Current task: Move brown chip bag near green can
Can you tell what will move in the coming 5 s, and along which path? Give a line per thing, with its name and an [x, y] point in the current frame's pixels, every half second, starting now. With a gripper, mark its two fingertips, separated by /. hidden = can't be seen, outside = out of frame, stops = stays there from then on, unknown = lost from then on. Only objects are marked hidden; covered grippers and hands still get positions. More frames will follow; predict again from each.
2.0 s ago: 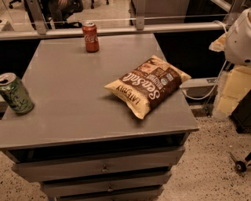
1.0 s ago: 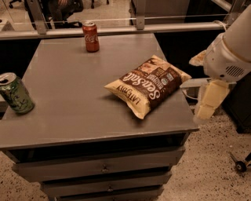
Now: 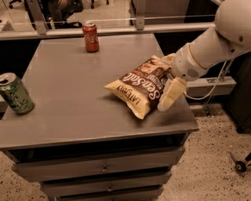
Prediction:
robot gripper: [161, 109]/[160, 60] [154, 104]/[155, 61] [150, 93]/[153, 66] [156, 76]/[156, 66] [157, 69]/[156, 66] [156, 68]/[155, 65] [152, 65]/[151, 62] [153, 70]/[153, 62] [156, 81]/[158, 57] [163, 95]/[167, 45] [160, 98]/[165, 51]

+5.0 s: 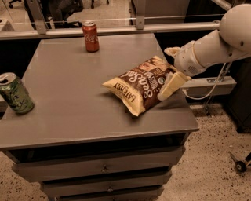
brown chip bag: [145, 84] [145, 83] [144, 80] [145, 75] [147, 64] [144, 56] [134, 56] [108, 60] [87, 60] [74, 60] [69, 64]
robot gripper: [160, 98]/[165, 51] [159, 91]/[163, 59] [158, 81]/[161, 64] [160, 61]/[160, 57] [159, 44]/[159, 39] [155, 34]/[155, 30] [146, 33]/[146, 29] [118, 34]/[118, 30] [95, 34]/[95, 30] [80, 35]/[81, 32] [73, 39]/[74, 36]

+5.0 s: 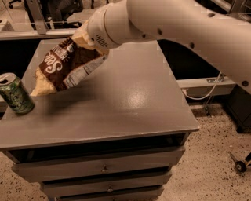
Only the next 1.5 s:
brown chip bag: [69, 64] [61, 70] [71, 85] [71, 85]
robot gripper: [73, 39]/[74, 36] [67, 45]/[68, 41] [60, 55]/[71, 39] [64, 72]/[83, 33]

